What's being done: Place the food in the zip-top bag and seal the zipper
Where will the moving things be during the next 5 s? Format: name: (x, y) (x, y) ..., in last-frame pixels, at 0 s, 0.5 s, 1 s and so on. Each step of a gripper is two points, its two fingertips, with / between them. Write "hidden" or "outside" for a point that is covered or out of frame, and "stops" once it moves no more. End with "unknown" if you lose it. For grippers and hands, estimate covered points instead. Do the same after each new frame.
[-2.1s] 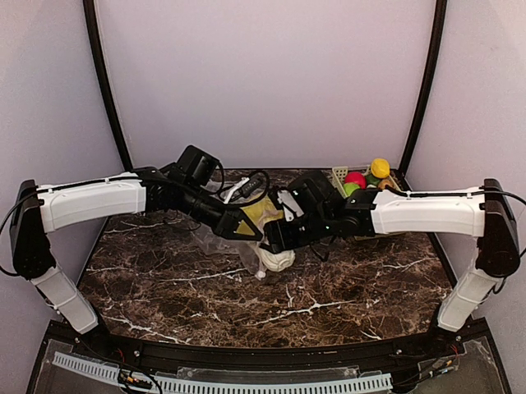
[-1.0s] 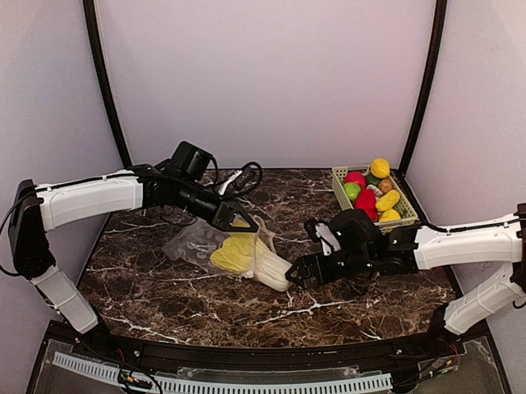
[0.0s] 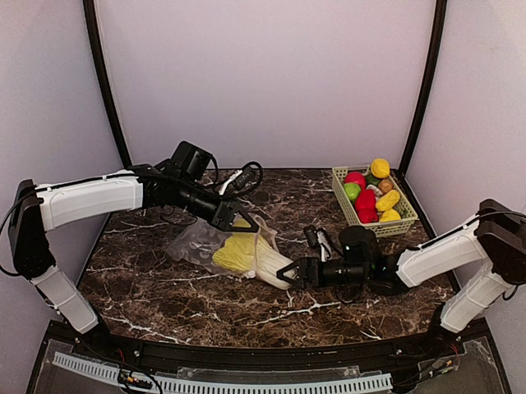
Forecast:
clear zip-top bag: (224, 245) (227, 244) (230, 239) (235, 252) (233, 250) (231, 248) (230, 248) (230, 237) (249, 207) (236, 220) (235, 239)
yellow and white napa cabbage: (251, 259) (250, 254) (231, 237) (229, 257) (227, 257) (225, 257) (225, 257) (224, 251) (247, 239) (228, 253) (225, 258)
left gripper: (258, 230)/(258, 227) (258, 230)/(258, 227) (265, 240)/(265, 237) (268, 238)/(268, 235) (264, 233)/(264, 229) (261, 228)/(261, 225) (261, 228)/(261, 225) (251, 220)/(251, 216) (232, 171)/(232, 167) (232, 179)/(232, 175) (237, 208)/(237, 205)
right gripper: (276, 275)/(282, 263) (276, 265)/(280, 254) (258, 251)/(261, 242) (263, 259)/(264, 246) (267, 255)/(269, 244) (285, 263)/(289, 258) (279, 270)/(281, 266) (267, 236)/(269, 234) (261, 197)/(263, 195) (268, 222)/(270, 220) (276, 256)/(279, 254)

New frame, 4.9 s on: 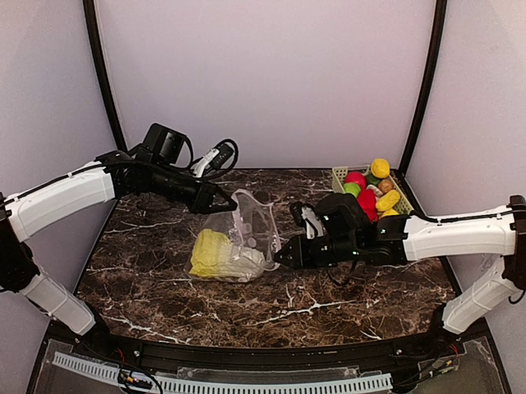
red bell pepper: (366, 201) (366, 201) (366, 201) (366, 201) (366, 201) (366, 201) (366, 202) (368, 192) (348, 206) (319, 235) (283, 259)
left gripper: (237, 208)/(237, 204) (241, 211)/(241, 208) (241, 209)/(241, 206) (241, 210)/(241, 207) (244, 214)/(244, 211) (245, 216)/(245, 213) (245, 218)/(245, 215) (246, 220)/(246, 217) (247, 221)/(247, 218) (248, 223)/(248, 220) (251, 225)/(251, 222)
right gripper: (274, 259)/(275, 256) (294, 242)/(301, 238) (326, 220)/(334, 214) (355, 203)/(361, 197) (370, 199)/(374, 190) (360, 193)/(372, 192) (358, 198)/(374, 197) (361, 185)/(377, 185) (341, 196)/(354, 192) (311, 222)/(321, 214) (271, 248)/(281, 241)

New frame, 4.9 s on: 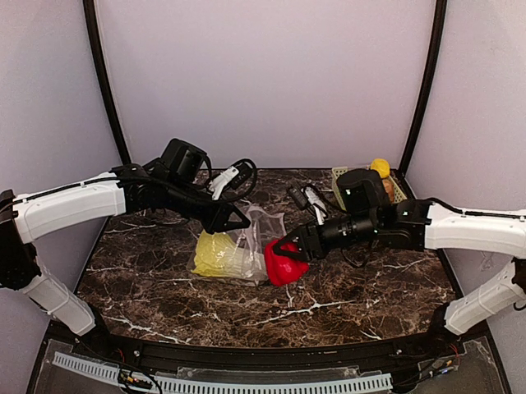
clear zip-top bag: (241, 245) (242, 246) (238, 245) (236, 245) (235, 243) (239, 243) (241, 243) (242, 243) (258, 211) (251, 218) (244, 228)
yellow and white napa cabbage: (229, 258) (229, 258) (224, 258) (222, 258) (222, 259) (223, 260) (224, 261) (224, 261) (254, 245) (243, 256) (231, 268)
red bell pepper: (284, 261) (271, 248) (260, 236) (254, 238) (250, 240) (261, 243) (269, 246) (270, 247) (262, 210) (246, 222) (231, 235)
left gripper: (251, 225)/(251, 222) (252, 227)/(252, 224) (255, 231)/(255, 228) (256, 228)/(256, 225) (257, 225)/(257, 222) (253, 220)/(253, 217) (251, 217)/(251, 214) (251, 218)/(251, 214) (241, 192)/(241, 189) (235, 187)/(235, 184) (231, 184)/(231, 181)
right gripper: (273, 250)/(283, 242) (258, 238)/(269, 231) (252, 235)/(255, 222) (248, 237)/(251, 224) (247, 238)/(249, 224) (262, 232)/(271, 236) (284, 237)/(295, 250) (292, 245)/(295, 244) (276, 187)/(278, 185) (278, 199)/(279, 196) (279, 213)/(281, 211)

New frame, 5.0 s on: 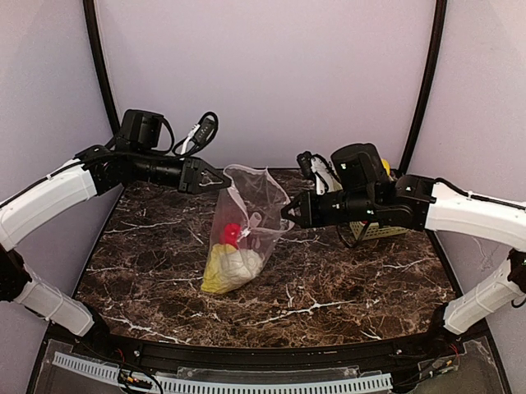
round red fruit: (367, 217) (367, 217) (367, 217) (367, 217) (368, 217) (369, 217) (371, 217) (380, 197) (346, 190) (299, 188) (255, 196)
right gripper: (280, 213)/(282, 211) (308, 197)/(315, 193) (353, 197)/(360, 192) (361, 203)/(374, 202) (358, 211)/(379, 214) (358, 213)/(379, 219) (360, 213)/(380, 218) (372, 187)/(388, 193) (336, 176)/(353, 183) (286, 172)/(303, 180) (237, 184)/(256, 190)

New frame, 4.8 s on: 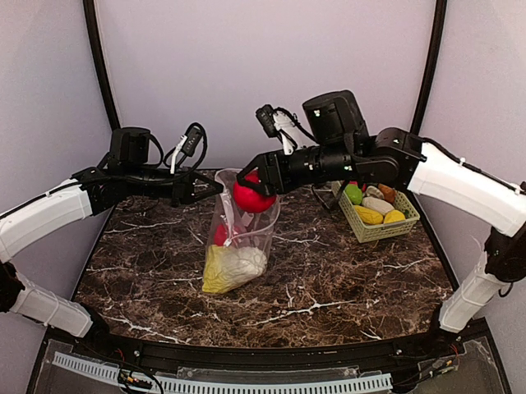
red bell pepper: (226, 236) (220, 236) (215, 237) (211, 237) stops
round red fruit: (254, 192) (256, 203) (247, 216) (230, 229) (224, 233) stops
white radish with green leaves: (378, 206) (378, 206) (378, 206) (378, 206) (378, 206) (378, 206) (378, 206) (378, 206) (378, 206) (368, 209) (365, 210)
pale green produce basket: (375, 207) (375, 207) (375, 207) (375, 207) (375, 207) (375, 207) (375, 207) (375, 207) (375, 207) (366, 210) (363, 211)
right gripper: (237, 178)/(256, 185) (237, 195)/(256, 200) (236, 202)/(255, 210) (234, 201)/(252, 217) (269, 193)/(290, 214) (314, 189)/(333, 202) (357, 187)/(371, 187) (375, 200)/(389, 197) (369, 206)/(385, 201) (358, 212)/(376, 206) (357, 215)/(372, 207)

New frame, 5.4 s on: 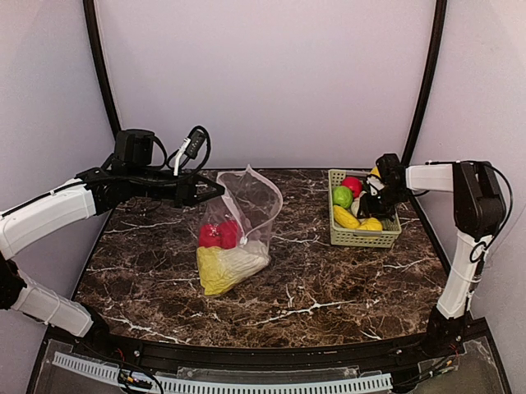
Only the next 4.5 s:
clear zip-top bag: (238, 230) (238, 230) (238, 230) (241, 233) (242, 239) (236, 238) (230, 240) (229, 243) (232, 242) (233, 239)
yellow and white napa cabbage: (232, 265) (232, 265) (232, 265) (233, 267) (236, 270) (232, 270) (225, 270) stops
red bell pepper: (210, 237) (210, 237) (210, 237) (212, 236) (219, 236) (210, 237) (199, 242) (199, 243) stops
white radish with green leaves: (366, 209) (372, 193) (376, 176) (325, 188) (281, 219) (256, 214) (249, 217) (249, 226) (250, 233) (249, 236)
left gripper: (225, 192)/(225, 189) (225, 192)/(225, 189) (225, 192)/(225, 189) (232, 199)/(232, 196) (239, 206)/(239, 203) (241, 208)/(241, 205) (242, 211)/(242, 208) (241, 211)/(241, 208) (239, 207)/(239, 204) (234, 199)/(234, 196)
right gripper: (358, 217)/(372, 206) (366, 196)/(376, 187) (367, 176)/(379, 170) (318, 187)/(330, 178) (272, 218)/(283, 208) (246, 207)/(258, 201) (239, 208)/(251, 203) (237, 213)/(250, 209) (243, 199)/(257, 214) (260, 194)/(278, 207)

